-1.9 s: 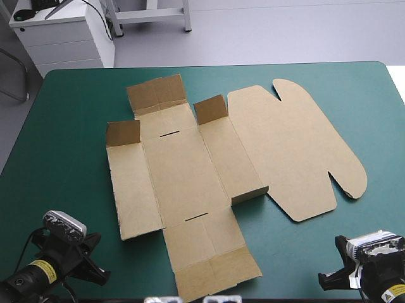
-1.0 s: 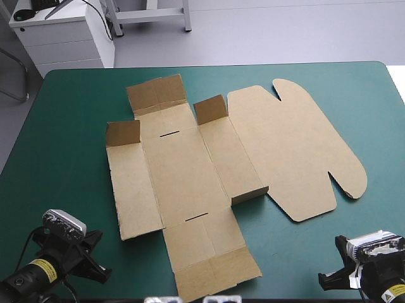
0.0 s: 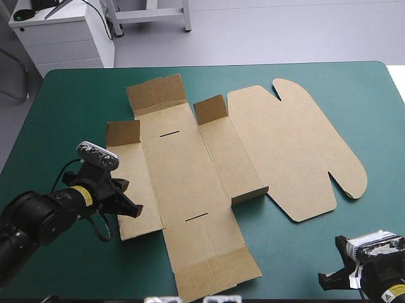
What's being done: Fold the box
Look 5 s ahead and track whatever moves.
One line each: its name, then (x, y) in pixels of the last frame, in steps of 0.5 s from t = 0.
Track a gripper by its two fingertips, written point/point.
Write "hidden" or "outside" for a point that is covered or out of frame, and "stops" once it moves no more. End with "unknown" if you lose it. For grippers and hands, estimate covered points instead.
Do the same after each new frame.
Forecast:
brown cardboard box: (229, 173) (229, 173) (229, 173) (229, 173) (229, 173) (229, 173) (229, 173) (229, 173) (230, 172) (232, 171) (239, 167)
left gripper: (125, 181)/(128, 184) (146, 163)/(146, 167) (103, 151)/(103, 155) (106, 183)/(106, 187) (107, 198)/(107, 203) (114, 206)/(114, 211) (124, 209)/(120, 215) (142, 200)/(136, 209) (144, 200)/(141, 204) (145, 195)/(144, 198) (148, 175)/(147, 178)

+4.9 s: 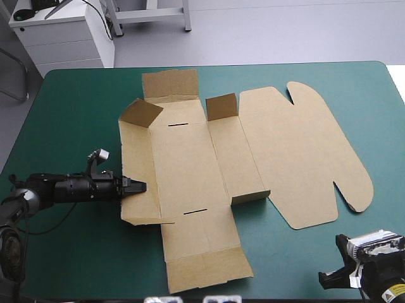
brown cardboard box: (237, 170) (245, 157) (258, 169) (214, 193) (217, 197) (216, 201) (210, 205) (209, 206) (209, 206) (207, 206) (205, 206)
left gripper: (146, 186)/(146, 189) (152, 142)/(149, 145) (161, 115)/(159, 113) (179, 101)/(178, 105) (182, 114)/(182, 118) (184, 125)/(183, 129) (183, 130)/(182, 134) stops
right gripper: (337, 237)/(341, 235) (337, 235)/(342, 232) (337, 234)/(342, 232) (339, 232)/(343, 229) (338, 227)/(342, 225) (337, 213)/(342, 210) (332, 163)/(336, 160) (308, 99)/(311, 96) (289, 99)/(292, 96) (285, 112)/(289, 109) (283, 125)/(286, 123)

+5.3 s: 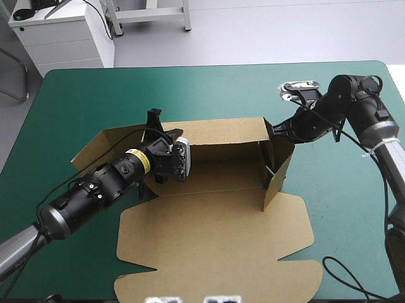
brown cardboard box: (204, 206) (202, 206) (201, 206) (202, 206) (202, 206) (201, 206) (201, 206) (207, 211) (215, 216) stops
left gripper: (183, 131)/(182, 134) (182, 131)/(181, 135) (180, 132)/(180, 136) (182, 131)/(182, 135) (182, 131)/(182, 135) (183, 134)/(182, 138) (184, 135)/(182, 147) (193, 146)/(187, 170) (198, 153)/(191, 181) (187, 144)/(181, 171) (146, 114)/(149, 138)
right gripper: (278, 132)/(282, 129) (278, 153)/(280, 150) (277, 159)/(280, 155) (266, 170)/(269, 167) (253, 172)/(256, 169) (248, 170)/(251, 166) (257, 159)/(273, 149) (257, 157)/(271, 148) (256, 155)/(267, 148) (258, 153)/(266, 148) (259, 153)/(266, 149)

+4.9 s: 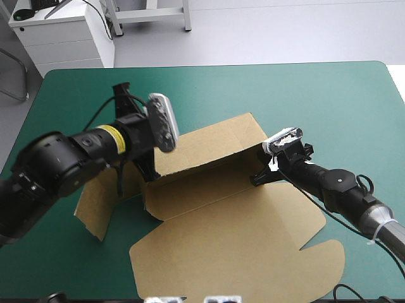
brown cardboard box: (214, 215) (215, 216) (215, 217) (217, 216) (230, 207) (236, 200) (236, 194) (238, 183) (244, 168) (249, 153) (245, 153)
left gripper: (155, 114)/(158, 140) (117, 113)/(123, 133) (79, 113)/(89, 126) (52, 114)/(63, 121) (51, 112)/(62, 120) (51, 113)/(62, 120) (57, 123)/(65, 128) (62, 129)/(68, 133) (64, 130)/(69, 133) (68, 131)/(71, 134) (91, 131)/(91, 135)
right gripper: (258, 153)/(265, 148) (262, 153)/(268, 149) (266, 153)/(271, 150) (274, 152)/(279, 148) (284, 152)/(289, 150) (278, 128)/(284, 127) (268, 132)/(280, 129) (272, 127)/(286, 123) (292, 111)/(303, 108) (312, 95)/(318, 94) (314, 97)/(321, 95)

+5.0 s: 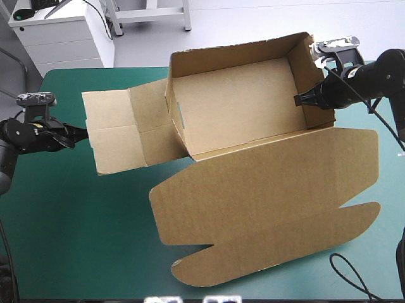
brown cardboard box: (245, 153) (239, 153) (241, 152) (252, 159) (265, 163) (265, 162) (263, 160) (253, 157) (244, 153) (241, 170) (231, 189)
left gripper: (90, 131)/(90, 135) (115, 132)/(115, 136) (135, 125)/(135, 129) (154, 118)/(154, 121) (169, 104)/(169, 107) (182, 104)/(182, 109) (185, 99)/(185, 105) (183, 99)/(179, 102) (181, 99)/(173, 98) (181, 113)/(173, 112) (175, 127)/(169, 126)
right gripper: (315, 97)/(321, 95) (313, 97)/(320, 95) (313, 97)/(320, 96) (314, 103)/(321, 101) (317, 106)/(324, 104) (317, 105)/(324, 103) (316, 104)/(323, 102) (307, 102)/(314, 101) (298, 100)/(305, 99) (289, 112)/(296, 111) (277, 129)/(283, 128)

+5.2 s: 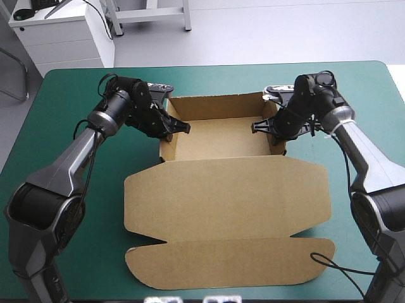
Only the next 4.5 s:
brown cardboard box: (227, 194) (217, 200) (227, 205) stops
left gripper: (171, 131)/(166, 129) (165, 136)/(158, 134) (171, 143)/(151, 139) (169, 139)/(149, 135) (158, 117)/(136, 110) (117, 94)/(87, 85) (76, 170)/(44, 163) (92, 238)/(63, 229) (95, 242)/(66, 233) (97, 246)/(68, 236)
right gripper: (272, 134)/(278, 133) (262, 141)/(269, 139) (264, 148)/(281, 146) (260, 148)/(288, 145) (269, 135)/(298, 130) (283, 131)/(311, 124) (283, 131)/(311, 124) (281, 131)/(309, 124) (267, 138)/(294, 132) (256, 144)/(282, 139)

